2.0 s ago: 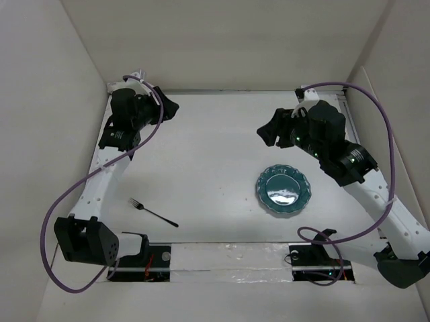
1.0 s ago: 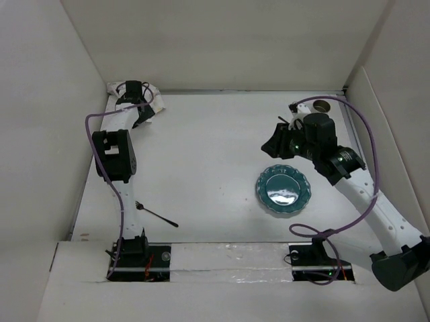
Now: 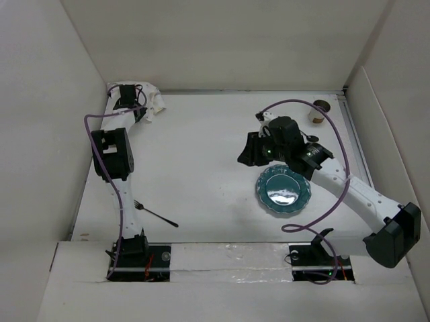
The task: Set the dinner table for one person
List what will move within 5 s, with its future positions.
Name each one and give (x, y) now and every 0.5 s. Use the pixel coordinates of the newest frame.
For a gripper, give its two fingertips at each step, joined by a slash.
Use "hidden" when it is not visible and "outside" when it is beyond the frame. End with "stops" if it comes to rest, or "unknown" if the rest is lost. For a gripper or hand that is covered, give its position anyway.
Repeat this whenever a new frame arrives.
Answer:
animal-print cloth placemat: (136, 101) (192, 90) (214, 119) (194, 145) (193, 146) (193, 146) (194, 146) (196, 141) (190, 112) (200, 145) (200, 149)
robot's left gripper: (141, 115)/(142, 114) (173, 48)/(174, 48) (178, 103)/(180, 102) (175, 112)/(184, 107) (154, 136)/(158, 133) (156, 176)/(166, 170) (161, 170)/(163, 169) (149, 116)/(151, 115) (113, 56)/(115, 55) (146, 92)/(160, 87) (141, 144)/(149, 141)
robot's right gripper: (237, 159)/(243, 158) (230, 136)/(241, 134) (233, 147)/(251, 147) (241, 156)/(242, 156) (234, 155)/(237, 155) (231, 171)/(242, 171) (230, 173)/(231, 173) (235, 128)/(235, 128) (277, 79)/(277, 79) (267, 137)/(267, 137) (269, 146)/(269, 146)

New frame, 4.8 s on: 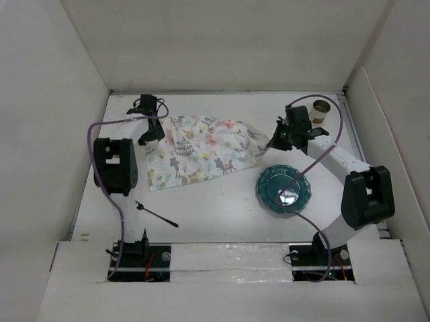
animal-print cloth placemat: (200, 149) (200, 148) (200, 148) (201, 149) (204, 148) (235, 158) (253, 162) (257, 163) (258, 161) (236, 126) (212, 99)
robot's left gripper: (147, 143)/(158, 139) (145, 177)/(154, 172) (149, 190)/(157, 184) (146, 189)/(153, 183) (148, 165)/(149, 164) (131, 93)/(133, 92) (201, 177)/(215, 176) (211, 203)/(227, 204) (219, 201)/(221, 201) (180, 114)/(181, 113) (135, 81)/(136, 80)
robot's right gripper: (268, 145)/(268, 145) (272, 142)/(272, 142) (271, 148)/(271, 148) (272, 149)/(272, 149) (274, 148)/(274, 148) (290, 102)/(290, 102) (282, 127)/(282, 127) (287, 125)/(287, 125) (290, 125)/(290, 125) (281, 106)/(281, 106) (281, 63)/(281, 63)

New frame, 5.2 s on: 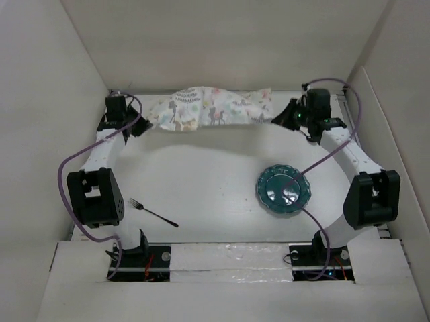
animal-print cloth placemat: (211, 109) (211, 137) (213, 141) (214, 136) (218, 107) (214, 108) (210, 100) (210, 134) (212, 141) (213, 147) (213, 147)
robot's left gripper: (150, 125)/(151, 124) (153, 165)/(155, 164) (146, 173)/(148, 172) (147, 172)/(148, 171) (123, 69)/(125, 68) (134, 74)/(135, 73) (131, 78)/(132, 77) (148, 161)/(149, 160) (148, 174)/(149, 173) (142, 176)/(148, 170) (175, 148)/(183, 145)
robot's right gripper: (272, 120)/(272, 120) (275, 160)/(275, 160) (281, 162)/(281, 162) (282, 161)/(282, 161) (309, 86)/(309, 86) (290, 79)/(290, 79) (294, 78)/(294, 78) (280, 154)/(280, 154) (283, 166)/(283, 166) (284, 162)/(292, 167) (305, 180)/(316, 195)

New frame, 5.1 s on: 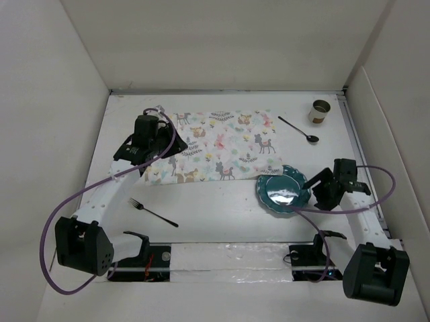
teal plate: (284, 189) (283, 189) (296, 182) (322, 169) (298, 142) (259, 132) (226, 139) (211, 147) (212, 150) stops
robot's left gripper: (178, 148)/(186, 145) (180, 148)/(187, 145) (180, 147)/(187, 145) (181, 149)/(187, 147) (182, 146)/(188, 144) (178, 123)/(184, 121) (175, 125)/(182, 123) (175, 131)/(182, 128) (178, 132)/(182, 131) (196, 137)/(199, 137) (204, 143)/(212, 144)
robot's right gripper: (303, 188)/(313, 203) (296, 197)/(302, 209) (301, 198)/(303, 203) (337, 167)/(337, 167) (330, 141)/(330, 141) (254, 117)/(254, 117) (227, 125)/(227, 125) (230, 142)/(231, 143) (238, 142)/(246, 147) (330, 94)/(331, 96) (325, 111)/(331, 116)

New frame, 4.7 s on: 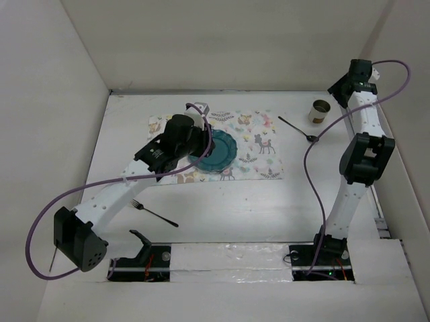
metal cup: (319, 111) (319, 114) (277, 101) (258, 110) (257, 119) stops
dark spoon: (300, 130) (300, 130) (300, 130) (300, 130) (300, 130) (300, 130) (299, 132) (298, 135) (299, 138) (299, 142) (299, 144)
robot's left gripper: (207, 142)/(214, 144) (204, 143)/(212, 145) (205, 145)/(213, 146) (202, 144)/(209, 145) (201, 144)/(209, 145) (203, 145)/(211, 146) (202, 148)/(210, 150) (202, 148)/(209, 149) (204, 154)/(212, 155) (205, 155)/(213, 156) (203, 159)/(211, 160)
robot's right gripper: (332, 93)/(339, 101) (328, 116)/(328, 116) (290, 92)/(290, 92) (266, 110)/(266, 110) (265, 115)/(271, 117) (298, 106)/(298, 106) (292, 119)/(292, 119) (286, 130)/(286, 130) (292, 142)/(292, 142) (301, 132)/(310, 138) (299, 138)/(305, 142)

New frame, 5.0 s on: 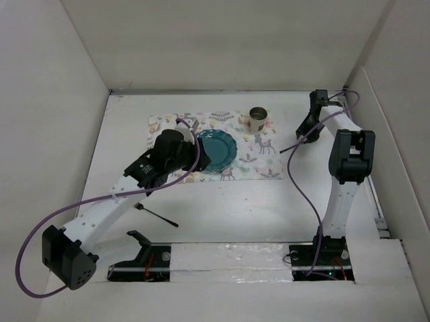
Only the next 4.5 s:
dark spoon: (299, 144) (300, 146) (304, 146) (305, 146) (304, 148) (282, 135) (264, 144) (248, 153) (245, 153) (244, 154)
robot's left gripper: (203, 159)/(210, 160) (201, 158)/(208, 159) (201, 158)/(208, 159) (202, 158)/(209, 160) (201, 158)/(209, 159) (199, 148)/(206, 148) (196, 147)/(203, 146) (193, 152)/(200, 151) (193, 153)/(200, 152) (189, 124)/(191, 123)
robot's right gripper: (300, 139)/(305, 143) (303, 144)/(303, 144) (326, 120)/(326, 120) (305, 142)/(311, 145) (308, 145)/(308, 145) (282, 127)/(282, 127) (249, 149)/(249, 149) (248, 148)/(248, 148) (244, 147)/(246, 147) (238, 140)/(238, 140)

